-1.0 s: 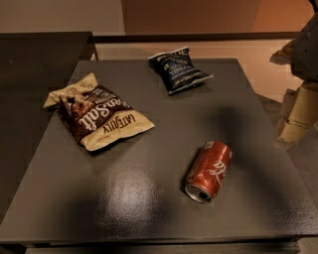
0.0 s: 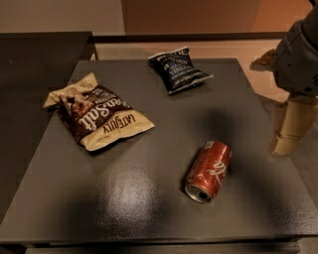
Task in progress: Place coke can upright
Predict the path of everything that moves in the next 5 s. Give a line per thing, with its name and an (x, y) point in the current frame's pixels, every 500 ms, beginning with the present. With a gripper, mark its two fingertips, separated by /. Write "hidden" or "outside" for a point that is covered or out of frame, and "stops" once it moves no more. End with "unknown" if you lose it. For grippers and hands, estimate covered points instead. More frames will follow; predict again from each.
red coke can: (209, 171) (209, 171) (209, 171) (209, 171) (209, 171) (209, 171) (209, 171) (206, 169) (202, 162) (195, 145) (192, 131)
robot gripper: (251, 67)/(277, 156) (222, 87)/(267, 173) (193, 107)/(257, 189) (168, 125)/(248, 199) (162, 139)/(250, 197) (164, 150)/(250, 197) (168, 159)/(240, 197) (179, 164)/(225, 190) (178, 159)/(214, 182) (172, 137)/(203, 165) (173, 118)/(196, 150)

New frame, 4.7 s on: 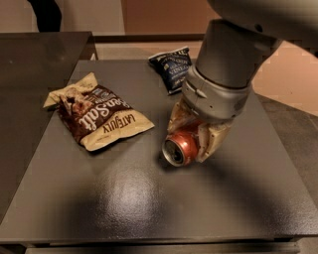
red coke can: (193, 139) (192, 127) (191, 116) (194, 111) (200, 112) (207, 115) (211, 119) (214, 122) (214, 124) (214, 127) (217, 130)
robot gripper: (170, 130)/(200, 160) (174, 113)/(195, 146) (178, 95)/(189, 131) (187, 87)/(190, 126) (200, 87)/(197, 126) (211, 91)/(204, 127) (217, 96)/(208, 130) (221, 100)/(211, 132) (221, 103)/(211, 134) (221, 105)/(211, 136) (218, 103)/(221, 152)

